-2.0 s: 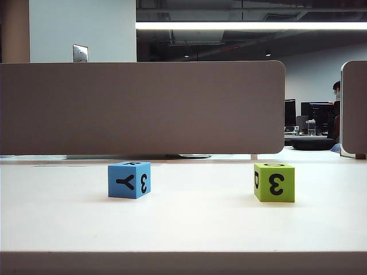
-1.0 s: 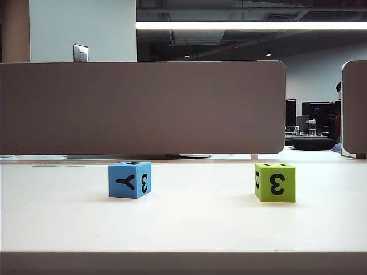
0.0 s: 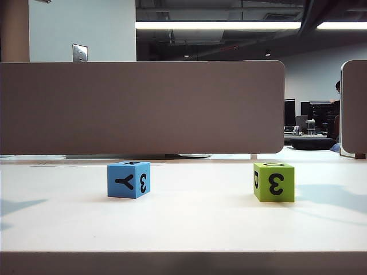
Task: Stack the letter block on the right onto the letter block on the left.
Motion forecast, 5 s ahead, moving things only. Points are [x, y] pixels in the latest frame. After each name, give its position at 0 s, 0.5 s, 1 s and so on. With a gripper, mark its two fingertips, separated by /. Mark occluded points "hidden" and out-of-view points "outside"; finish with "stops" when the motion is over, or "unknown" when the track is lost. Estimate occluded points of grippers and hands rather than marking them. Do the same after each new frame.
green letter block: [275, 182] [275, 182] [275, 182] [276, 182] [268, 165] [218, 99] [157, 106] [131, 135] [139, 147] [133, 148] [132, 148]
robot's left gripper: outside [52, 11]/[52, 11] [52, 18]/[52, 18] [59, 16]/[59, 16] outside outside outside stops
robot's right gripper: [299, 37]/[299, 37] [244, 79]/[294, 82] [251, 144]/[303, 144] [248, 171]/[290, 173] [262, 180]/[292, 181] [205, 87]/[226, 92] [142, 101]/[165, 105] [115, 132]/[140, 134] [125, 145]/[148, 144] [110, 144]/[145, 144] [109, 125]/[150, 128]

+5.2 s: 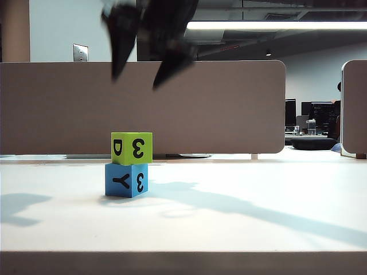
robot's left gripper: outside outside outside outside [6, 63]/[6, 63] [2, 88]/[2, 88] outside outside outside outside outside
robot's right gripper: [117, 74]/[157, 83] outside outside outside outside outside outside outside outside outside outside

